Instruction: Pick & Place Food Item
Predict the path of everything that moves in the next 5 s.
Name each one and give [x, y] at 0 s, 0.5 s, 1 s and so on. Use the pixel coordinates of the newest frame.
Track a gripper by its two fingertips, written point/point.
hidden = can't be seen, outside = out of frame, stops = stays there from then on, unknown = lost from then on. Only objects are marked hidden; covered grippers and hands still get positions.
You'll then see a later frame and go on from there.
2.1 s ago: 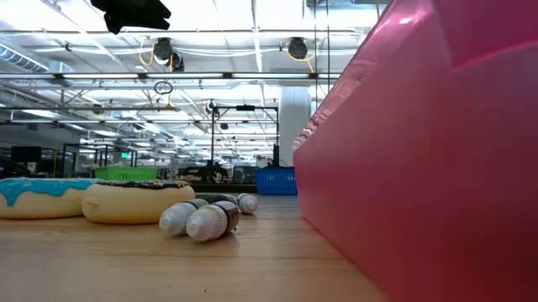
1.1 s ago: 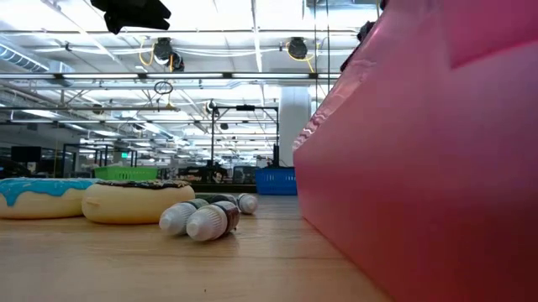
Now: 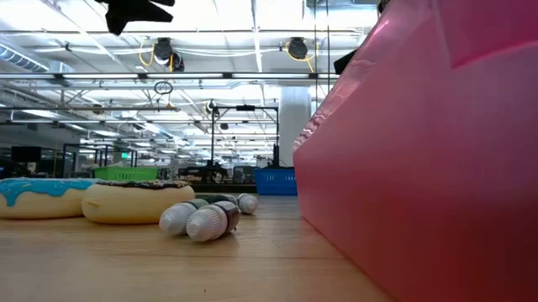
white frosted donut: hidden hidden hidden hidden hidden hidden [52, 171] [112, 106] [130, 97] [131, 126] [129, 155]
robot's left gripper: [172, 20]/[172, 4] [45, 135]/[50, 130] [23, 182]/[27, 181] [4, 191]/[8, 190] outside/[2, 183] outside/[2, 207] [23, 176]/[23, 175] [104, 100]/[106, 100] [121, 90]/[122, 90] [130, 118]/[131, 118] [123, 149]/[125, 150]

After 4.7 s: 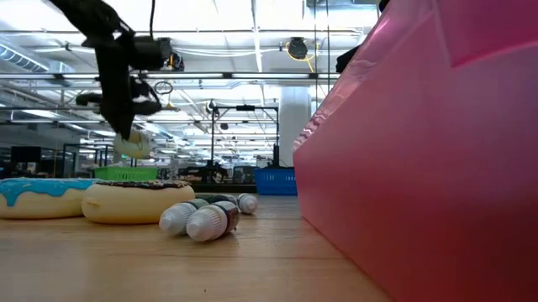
white frosted donut: [132, 143] [128, 162] [122, 169] [119, 172] stops
blue frosted donut: [45, 198] [45, 198] [45, 198] [45, 198] [45, 198] [45, 198] [45, 198] [45, 198] [51, 194] [50, 196] [55, 179]
robot's left gripper: [124, 140]/[124, 140] [122, 157]/[123, 157] [113, 161]/[122, 164] [112, 159]/[125, 164] [121, 139]/[132, 143] [163, 111]/[170, 104] [106, 82]/[104, 65] [46, 162]/[52, 165] [48, 186]/[56, 189] [47, 204]/[56, 206] [47, 200]/[51, 200]

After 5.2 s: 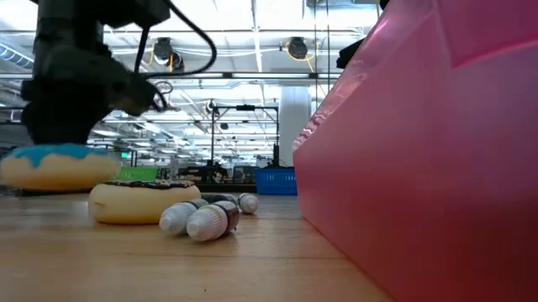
blue frosted donut: [60, 167] [129, 107] [159, 92] [181, 88] [195, 81] [210, 72] [225, 64] [231, 47] [225, 23] [228, 23] [231, 23]
robot's left gripper: [62, 184]/[67, 182] [126, 122]/[133, 118] [153, 105]/[160, 102] [178, 102]/[184, 99] [210, 76]/[215, 72] [236, 70]/[241, 67] [234, 65]/[239, 63] [233, 51]/[239, 47] [214, 20]/outside outside [231, 22]/outside
robot's right gripper: [338, 60]/[335, 67] [338, 60]/[335, 67] [337, 57]/[334, 64] [319, 61]/[318, 69] [274, 58]/[276, 69] [233, 45]/[248, 68] [239, 64]/[250, 78] [239, 61]/[242, 65] [234, 46]/[235, 48] [240, 35]/[240, 36] [244, 31]/[244, 33]

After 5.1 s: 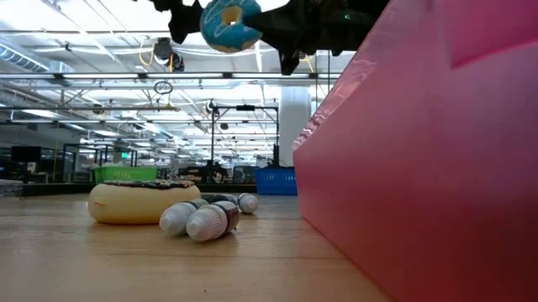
blue frosted donut: [231, 23] [228, 21] [225, 18] [214, 26] [177, 76] [142, 124] [123, 156] [122, 163] [125, 157] [122, 165] [125, 169]
robot's left gripper: [230, 24]/outside [226, 18]/outside [230, 26]/[229, 12] [213, 20]/[213, 19] [148, 87]/[149, 87] [137, 120]/[138, 119] [119, 151]/[121, 150] [115, 159]/[119, 157] [117, 154]/[120, 152] [117, 165]/[121, 163] [123, 167]/[126, 165]
robot's right gripper: [244, 29]/[244, 31] [244, 29]/[244, 30] [245, 27]/[244, 29] [249, 34]/[244, 52] [251, 41]/[246, 62] [253, 50]/[248, 71] stops

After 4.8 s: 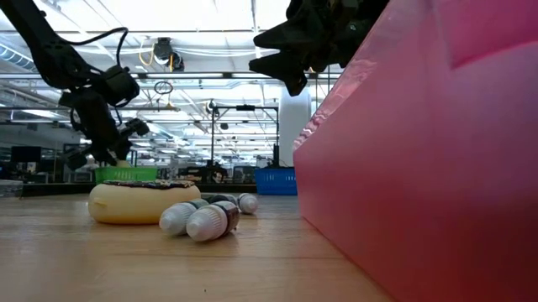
blue frosted donut: [124, 170] [126, 168] [127, 165] [126, 171] [122, 169] [118, 164] [114, 159] stops
robot's left gripper: [120, 169]/[124, 167] [125, 166]/[128, 164] [126, 160]/[129, 158] [122, 171]/[126, 169] [122, 170]/[131, 164] [121, 159]/[134, 151] [107, 161]/[121, 154] [99, 163]/[114, 157] [105, 157]/[119, 151] [104, 153]/[118, 147] [120, 122]/[132, 115]
robot's right gripper: [254, 47]/[248, 69] [255, 51]/[249, 73] [255, 53]/[250, 74] [255, 53]/[250, 74] [256, 55]/[251, 76] [257, 56]/[251, 78] [257, 56]/[252, 78] [257, 56]/[251, 78] [257, 56]/[251, 78] [257, 56]/[251, 78] [259, 62]/[253, 82]

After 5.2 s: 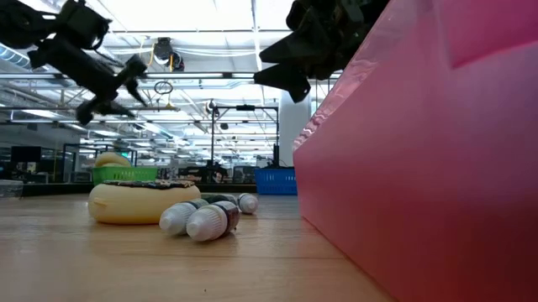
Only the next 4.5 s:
chocolate frosted donut: [145, 202] [145, 202] [145, 202] [145, 202] [145, 202] [145, 202] [151, 186] [150, 190] [207, 91] [243, 34]
robot's left gripper: [140, 114]/[150, 104] [180, 75]/[183, 61] [184, 93]/[188, 81] [185, 106]/[191, 94] [181, 55]/[169, 31] [160, 132]/[148, 112] [165, 197]/[161, 186] [165, 200]/[161, 193] [213, 95]/[213, 94] [249, 22]/[249, 22]
robot's right gripper: [259, 62]/[253, 82] [259, 54]/[252, 74] [203, 113]/[211, 125] [171, 176]/[181, 181] [261, 56]/[262, 66] [319, 25]/[317, 41] [325, 25]/[322, 41] [325, 29]/[323, 45] [325, 26]/[323, 45] [297, 38]/[303, 57]

